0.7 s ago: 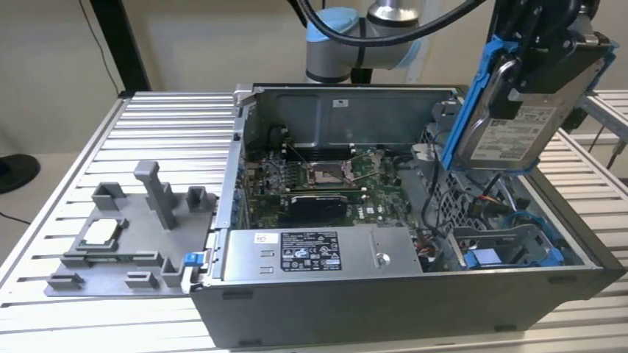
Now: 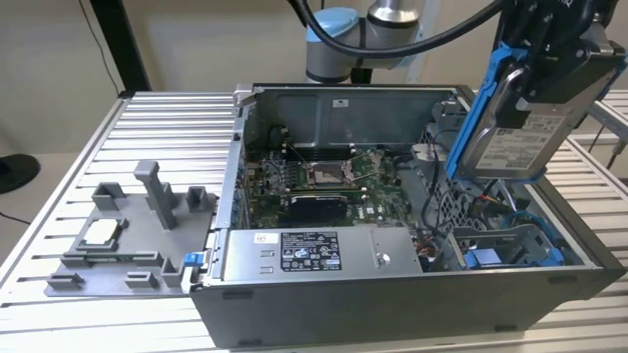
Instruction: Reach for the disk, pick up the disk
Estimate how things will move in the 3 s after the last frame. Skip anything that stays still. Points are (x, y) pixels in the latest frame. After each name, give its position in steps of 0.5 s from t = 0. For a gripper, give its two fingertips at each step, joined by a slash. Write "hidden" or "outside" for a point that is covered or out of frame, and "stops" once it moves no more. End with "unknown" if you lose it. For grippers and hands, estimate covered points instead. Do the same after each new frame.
hard disk in blue caddy: (529, 116) (536, 125) (543, 134) (548, 142) (552, 148) (556, 153) (559, 159)
gripper: (511, 121)/(511, 121) (518, 129)/(518, 129) (524, 138)/(524, 138) (529, 146)/(529, 146) (531, 150)/(531, 150) (536, 157)/(536, 157) (540, 163)/(540, 163)

